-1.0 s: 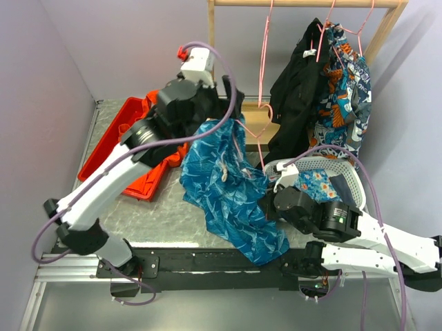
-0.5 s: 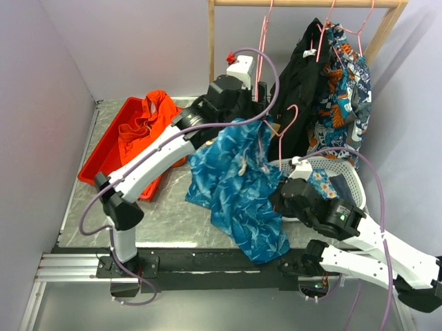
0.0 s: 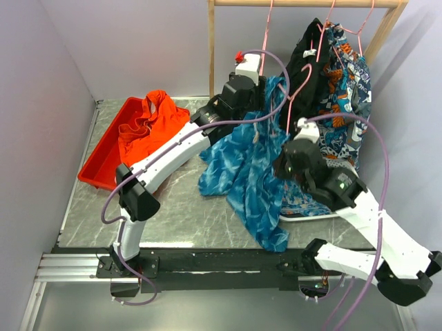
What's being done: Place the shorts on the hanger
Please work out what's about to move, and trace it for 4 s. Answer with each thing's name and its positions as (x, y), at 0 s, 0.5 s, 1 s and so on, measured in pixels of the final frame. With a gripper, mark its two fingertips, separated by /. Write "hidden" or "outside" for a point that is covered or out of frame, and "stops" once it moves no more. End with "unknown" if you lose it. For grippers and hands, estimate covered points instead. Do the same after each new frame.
blue patterned shorts: (252, 164) (261, 136) (266, 111) (267, 101) (265, 105) stops
pink wire hanger: (285, 112) (289, 79) (289, 51) (287, 42) (286, 47) (288, 50) stops
pink wire hanger: (263, 52) (256, 50) (244, 48) (239, 47) (240, 49) (239, 53) stops
robot's left gripper: (248, 91)/(263, 93) (246, 86)/(246, 86) (238, 86)/(238, 86) (233, 86)/(233, 86) (233, 85)/(235, 85) (225, 83)/(246, 83) (215, 78)/(244, 78) (181, 116)/(208, 113) (168, 182)/(191, 178)
robot's right gripper: (275, 162)/(275, 162) (283, 126)/(283, 126) (286, 92)/(286, 92) (283, 89)/(283, 89) (281, 93)/(281, 93) (277, 94)/(290, 95) (280, 107)/(302, 112) (257, 160)/(279, 160) (232, 193)/(253, 191)

